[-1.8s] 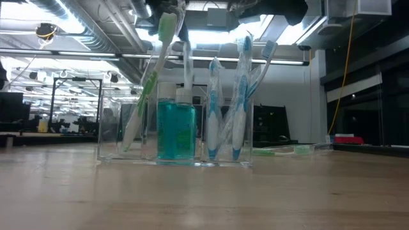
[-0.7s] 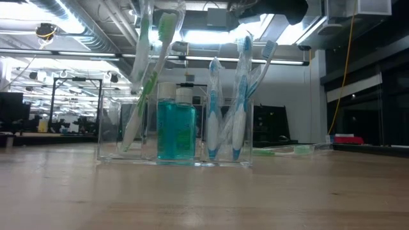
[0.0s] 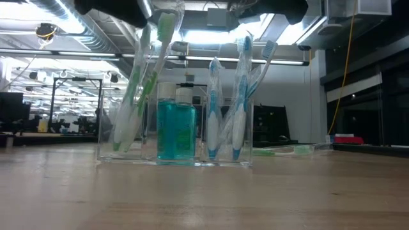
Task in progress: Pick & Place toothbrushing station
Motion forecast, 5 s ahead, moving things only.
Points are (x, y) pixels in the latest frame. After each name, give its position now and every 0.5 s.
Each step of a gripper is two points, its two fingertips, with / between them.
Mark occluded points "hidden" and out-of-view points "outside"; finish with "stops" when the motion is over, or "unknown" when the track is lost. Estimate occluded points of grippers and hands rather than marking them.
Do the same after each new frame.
wrapped green toothbrush: (133, 88) (130, 96) stops
robot's left gripper: (145, 26)/(146, 25) (139, 43)/(148, 37) outside outside outside outside outside outside outside outside outside
robot's right gripper: outside/(252, 10) (259, 8)/(257, 22) (310, 66)/(311, 66) (346, 86)/(345, 89) (310, 109)/(311, 111) (309, 152)/(309, 149) (301, 151)/(300, 148) (304, 158)/(303, 157) (323, 148)/(323, 148) (323, 13)/(323, 13) outside

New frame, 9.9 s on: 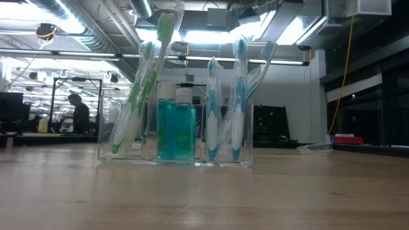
wrapped green toothbrush: (132, 97) (132, 97) (133, 97) (136, 98) (144, 101) (148, 103) stops
wrapped green toothbrush: hidden (111, 10) (120, 31) (133, 67) (129, 91) (124, 102) stops
robot's left gripper: outside outside outside (138, 17)/(138, 16) (140, 51)/(140, 50) (135, 58)/(140, 51) (142, 46)/(149, 41) (154, 82)/(157, 80) (156, 119)/(159, 116) (160, 136)/(161, 136) (169, 137)/(170, 137)

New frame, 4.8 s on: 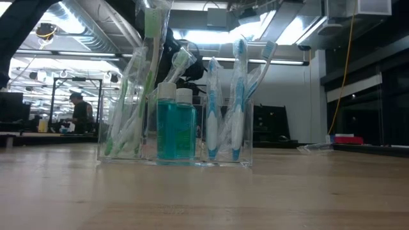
wrapped orange toothbrush: hidden hidden hidden hidden hidden (199, 13) (216, 17) (231, 32) (234, 48) (233, 63) (228, 81)
robot's left gripper: (169, 136)/(170, 136) (169, 137)/(170, 138) (171, 144)/(171, 144) (178, 120)/(178, 120) (185, 16)/(185, 16) outside outside outside (229, 2)/(229, 2) (239, 41)/(240, 41) (233, 31)/(238, 29)

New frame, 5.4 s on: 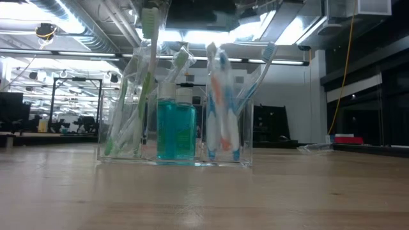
wrapped orange toothbrush: hidden hidden hidden hidden hidden hidden hidden hidden (234, 148) (247, 140) (256, 143)
robot's left gripper: (217, 21)/(235, 13) (204, 1)/(205, 1) outside outside outside outside outside outside outside outside outside
robot's right gripper: outside outside outside (238, 44)/(245, 51) (224, 110)/(233, 114) (218, 128)/(227, 127) (207, 121)/(217, 124) (214, 128)/(224, 130) (225, 145)/(234, 145) (247, 143)/(249, 143) (246, 122)/(251, 120)

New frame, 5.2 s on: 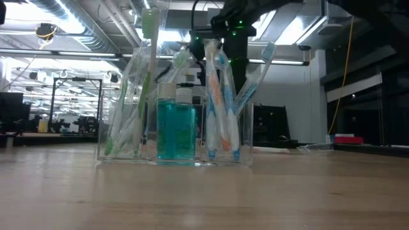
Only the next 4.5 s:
wrapped orange toothbrush: (256, 149) (256, 149) (256, 149) (247, 130) (227, 81) (217, 35) (228, 12) (235, 33) (227, 74) (226, 77)
robot's right gripper: (230, 121)/(237, 120) (230, 135)/(236, 136) (230, 150)/(236, 151) (232, 153)/(232, 153) (215, 102)/(215, 102) (199, 4)/(199, 4) outside outside (219, 38)/(219, 38) (226, 34)/(226, 34)

